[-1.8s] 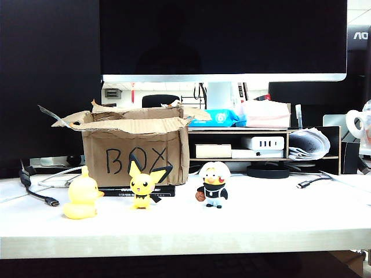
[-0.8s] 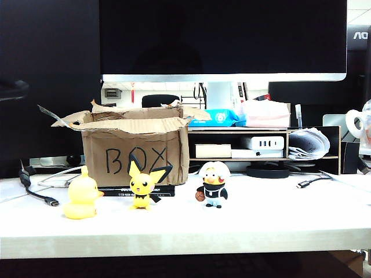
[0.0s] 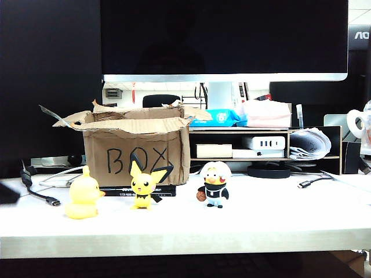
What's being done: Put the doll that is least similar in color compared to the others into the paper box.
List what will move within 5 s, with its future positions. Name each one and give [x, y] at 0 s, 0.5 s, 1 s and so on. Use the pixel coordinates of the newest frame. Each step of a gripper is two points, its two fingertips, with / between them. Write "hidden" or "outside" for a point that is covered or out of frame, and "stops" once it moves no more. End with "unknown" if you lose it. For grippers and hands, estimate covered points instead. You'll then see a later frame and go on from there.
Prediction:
white-haired chicken doll with basketball: [213, 185] [213, 185] [213, 185] [213, 185] [213, 185] [213, 185] [213, 185] [214, 185] [212, 165] [185, 73] [149, 67]
robot's left gripper: [18, 191]/[18, 191] [1, 185]/[1, 185] stops
robot's right gripper: outside outside [328, 3]/[329, 4] [228, 135]/[240, 140] [200, 158]/[237, 153] [194, 186]/[232, 177] [201, 189]/[227, 183] [207, 188]/[222, 184] [208, 182]/[223, 180] [177, 75]/[192, 78] [139, 61]/[153, 66]

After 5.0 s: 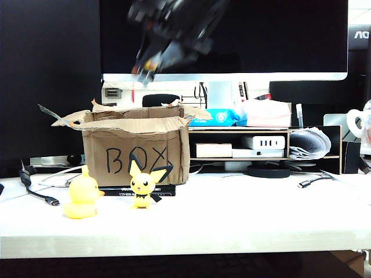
robot's left gripper: [1, 185]/[1, 185] [1, 185]/[1, 185] [1, 185]/[1, 185] [1, 185]/[1, 185] outside outside outside stops
robot's right gripper: [139, 63]/[153, 68] [131, 90]/[145, 94] [128, 90]/[152, 96] [143, 78]/[144, 78] [163, 34]/[164, 34] outside outside outside stops

